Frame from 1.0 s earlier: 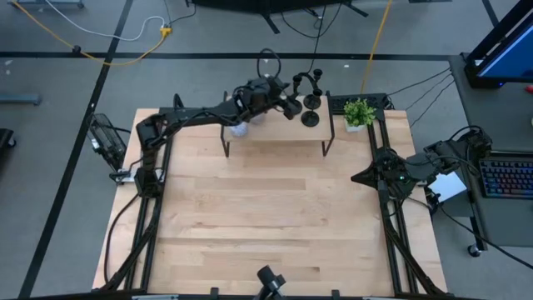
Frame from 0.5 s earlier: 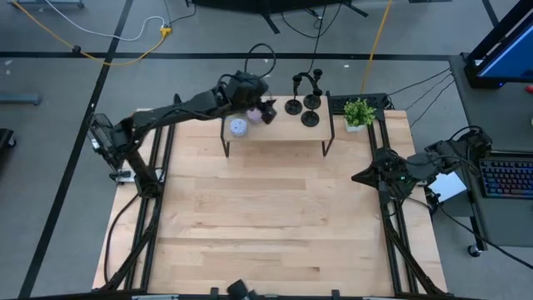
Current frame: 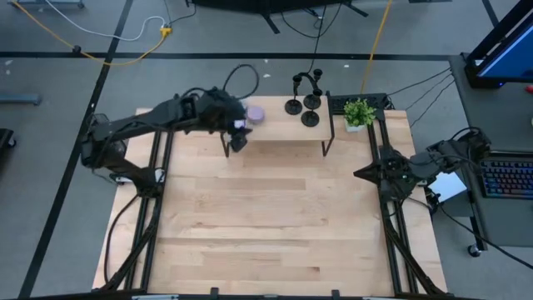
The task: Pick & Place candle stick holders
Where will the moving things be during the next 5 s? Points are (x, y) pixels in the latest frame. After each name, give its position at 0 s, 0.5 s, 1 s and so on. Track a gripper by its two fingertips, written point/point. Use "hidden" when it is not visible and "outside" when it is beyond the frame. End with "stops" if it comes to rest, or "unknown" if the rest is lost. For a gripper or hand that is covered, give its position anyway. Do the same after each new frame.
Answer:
robot's left gripper: (246, 116)/(252, 127) (233, 144)/(237, 154) (217, 154)/(219, 163) (217, 157)/(219, 167) (219, 157)/(219, 169) (221, 164)/(219, 176) (221, 158)/(220, 169) (216, 159)/(213, 171) (205, 165)/(202, 178) (207, 161)/(206, 173) (209, 164)/(209, 175)
robot's right gripper: (354, 175)/(354, 175) (347, 178)/(347, 178) (362, 161)/(362, 161) (357, 159)/(357, 159) (355, 157)/(355, 157) (343, 172)/(343, 172) (338, 166)/(338, 166) (338, 160)/(338, 160) stops

